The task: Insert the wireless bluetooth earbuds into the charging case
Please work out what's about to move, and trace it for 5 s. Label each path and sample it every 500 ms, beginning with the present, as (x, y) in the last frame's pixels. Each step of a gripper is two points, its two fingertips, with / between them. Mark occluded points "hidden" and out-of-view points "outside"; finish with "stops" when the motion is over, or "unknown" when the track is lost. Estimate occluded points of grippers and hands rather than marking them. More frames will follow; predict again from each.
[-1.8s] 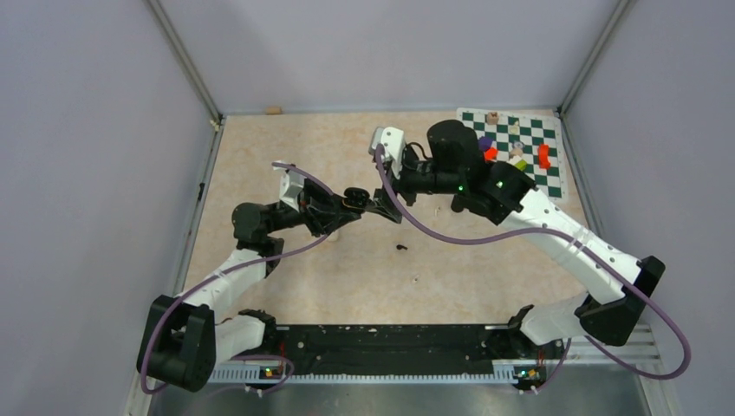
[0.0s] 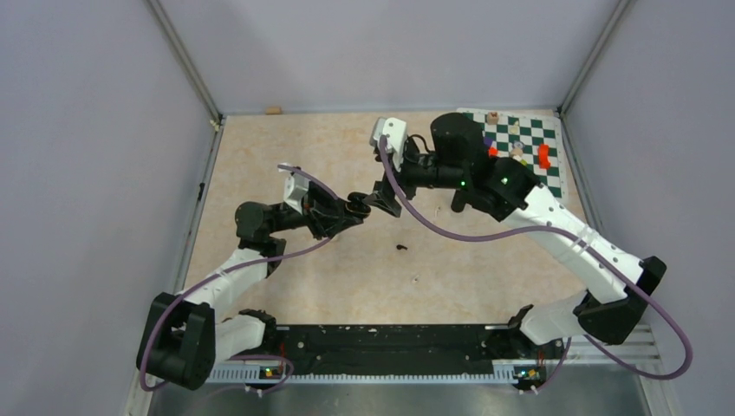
black charging case: (358, 205) (348, 209) (334, 210) (338, 212) (349, 214) (360, 216) (362, 217) (362, 218) (363, 221) (351, 207) (337, 193)
robot's left gripper: (363, 210)/(363, 219) (349, 211)/(349, 221) (331, 218)/(331, 228) (330, 216)/(331, 225) (349, 215)/(351, 223) (363, 219)/(365, 226) (365, 221)/(366, 228) (365, 223)/(366, 230) (365, 230)/(365, 238) (354, 212)/(354, 221) (342, 197)/(344, 207)
robot's right gripper: (363, 199)/(375, 160) (390, 214)/(403, 177) (396, 236)/(406, 211) (392, 234)/(402, 211) (382, 202)/(397, 165) (370, 219)/(382, 187) (365, 217)/(377, 185) (365, 221)/(379, 189) (375, 202)/(393, 169) (381, 206)/(399, 176) (388, 239)/(400, 218)

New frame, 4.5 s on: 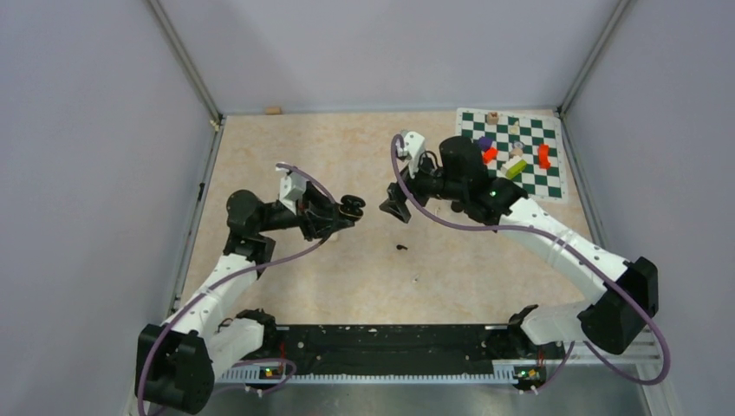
black charging case: (351, 207) (337, 193) (332, 191) (332, 191) (332, 191) (332, 191) (332, 191) (332, 185) (333, 177) (340, 174) (345, 172)
robot's left gripper: (354, 213)/(355, 221) (342, 197)/(344, 207) (338, 195)/(340, 205) (337, 195)/(340, 204) (337, 195)/(340, 204) (338, 195)/(340, 205) (338, 196)/(340, 205) (337, 193)/(339, 202) (341, 183)/(343, 191) (354, 179)/(355, 186) (353, 178)/(355, 185)
robot's right gripper: (381, 206)/(399, 176) (388, 239)/(400, 217) (396, 249)/(404, 234) (392, 256)/(396, 241) (397, 251)/(398, 239) (397, 252)/(398, 242) (398, 247)/(398, 244) (399, 201)/(400, 197) (408, 124)/(412, 120) (367, 137)/(369, 133) (334, 161)/(335, 157)

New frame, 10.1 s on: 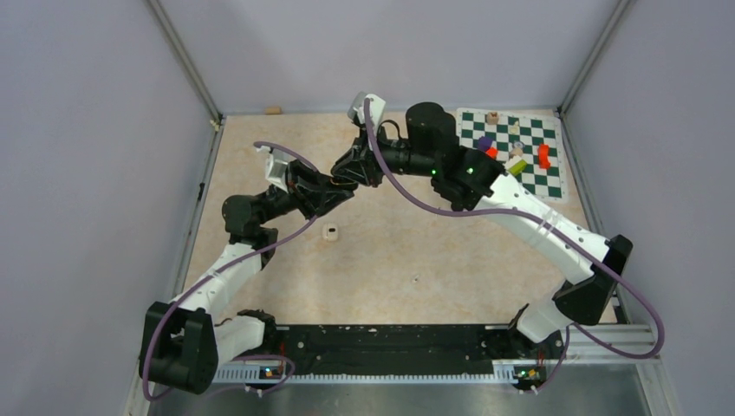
robot's right gripper: (333, 170)/(334, 166) (335, 171)/(336, 167) (335, 173)/(337, 169) (333, 173)/(335, 169) (333, 175)/(334, 171) (334, 177)/(336, 173) (335, 179)/(337, 172) (333, 186)/(339, 171) (333, 174)/(343, 151) (351, 177)/(356, 158) (351, 178)/(357, 158)

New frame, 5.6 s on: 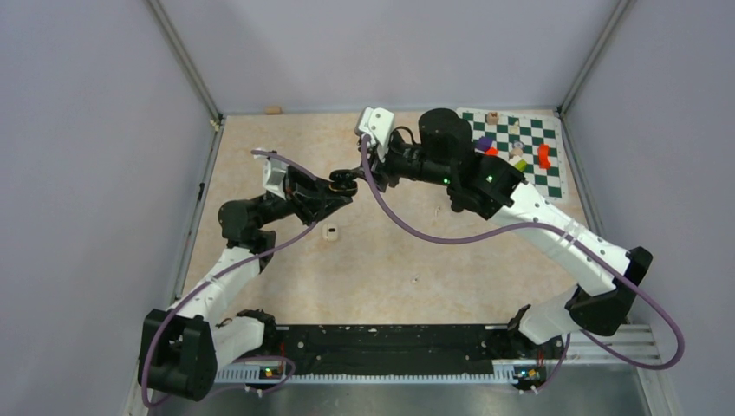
robot's right gripper: (350, 171)/(358, 151) (350, 176)/(356, 156) (349, 188)/(352, 165) (346, 190)/(350, 166) (344, 188)/(348, 164) (341, 180)/(346, 157) (339, 178)/(344, 158) (333, 176)/(338, 154) (344, 171)/(351, 152) (341, 171)/(349, 159) (340, 177)/(348, 169)

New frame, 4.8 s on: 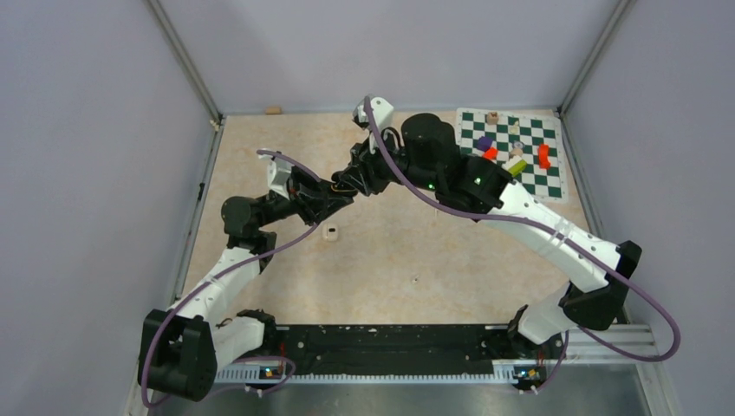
robot's left gripper: (351, 189)/(353, 197) (351, 189)/(353, 197) (351, 189)/(352, 197) (350, 188)/(352, 196) (349, 188)/(351, 196) (349, 188)/(351, 196) (349, 188)/(351, 196) (351, 199)/(353, 207) (352, 204)/(353, 212) stops
robot's right gripper: (339, 175)/(347, 166) (339, 178)/(347, 169) (339, 180)/(346, 171) (341, 184)/(348, 175) (338, 182)/(342, 177) (336, 182)/(341, 176) (335, 180)/(338, 176) (341, 176)/(344, 171) (349, 194)/(351, 189) (346, 200)/(347, 195) (345, 201)/(346, 196)

